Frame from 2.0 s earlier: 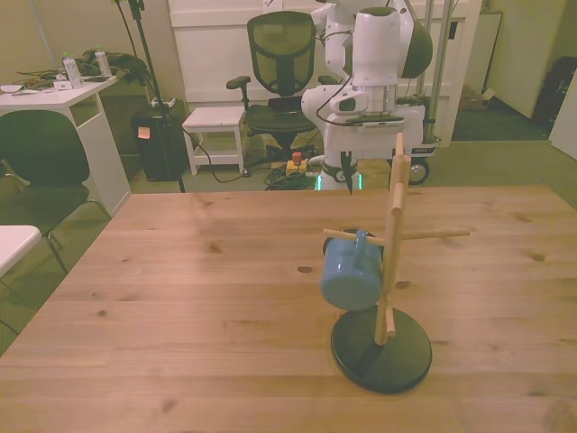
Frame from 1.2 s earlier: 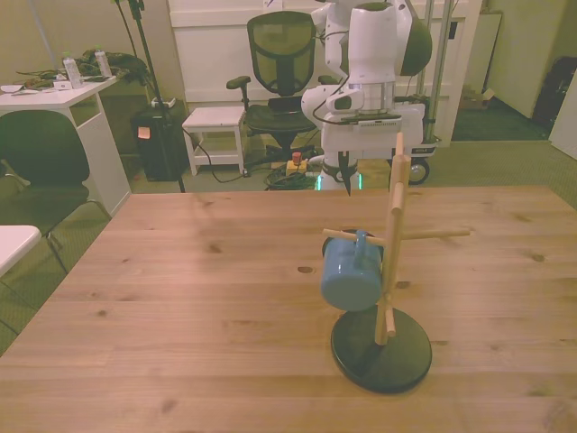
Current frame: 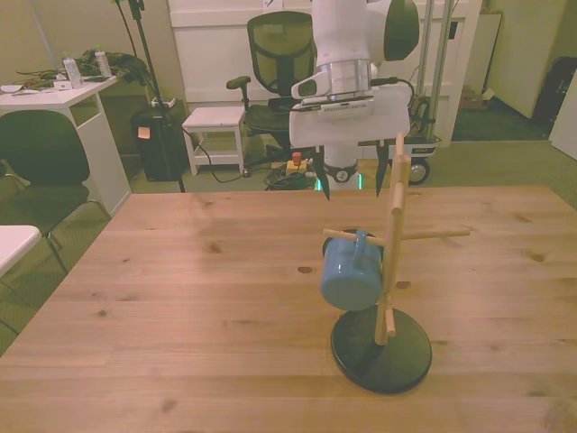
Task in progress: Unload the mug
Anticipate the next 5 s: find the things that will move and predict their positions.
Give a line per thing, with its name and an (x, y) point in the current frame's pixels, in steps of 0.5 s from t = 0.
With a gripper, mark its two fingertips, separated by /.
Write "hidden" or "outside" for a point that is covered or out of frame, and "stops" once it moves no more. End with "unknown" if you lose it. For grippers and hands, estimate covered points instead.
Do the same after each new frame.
gripper: (332, 195)/(376, 191) (313, 207)/(360, 204) (300, 225)/(351, 226) (295, 233)/(348, 238) (296, 240)/(351, 248) (290, 251)/(347, 260) (288, 263)/(345, 273) (290, 265)/(345, 275) (303, 270)/(331, 275) (319, 273)/(324, 273) (323, 270)/(323, 270)

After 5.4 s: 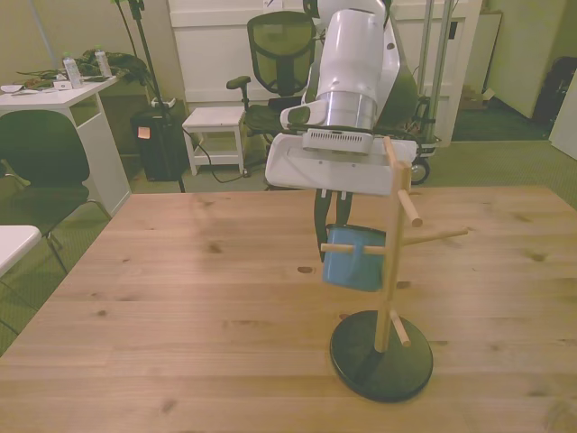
blue mug: (354, 258) (350, 245) (342, 236) (320, 235) (310, 221) (332, 225) (350, 217) (353, 218) (350, 233) stops
wooden mug tree with black base: (389, 281) (389, 281) (383, 281) (379, 281) stops
gripper: (327, 255)/(327, 255) (325, 245)/(325, 245) (316, 233)/(316, 233) (295, 233)/(295, 233) (287, 221)/(287, 221) (314, 226)/(314, 226) (332, 216)/(332, 216) (335, 221)/(335, 221) (333, 234)/(333, 234) stops

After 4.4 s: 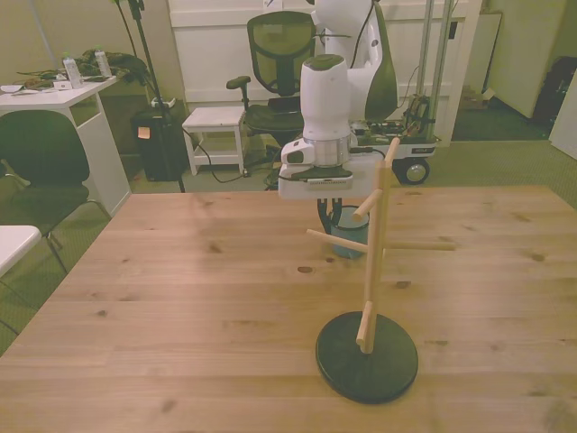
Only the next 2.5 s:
gripper: (332, 234)/(332, 234) (333, 233)/(333, 233) (327, 233)/(343, 233) (320, 233)/(351, 232) (317, 231)/(354, 231) (319, 206)/(357, 204)

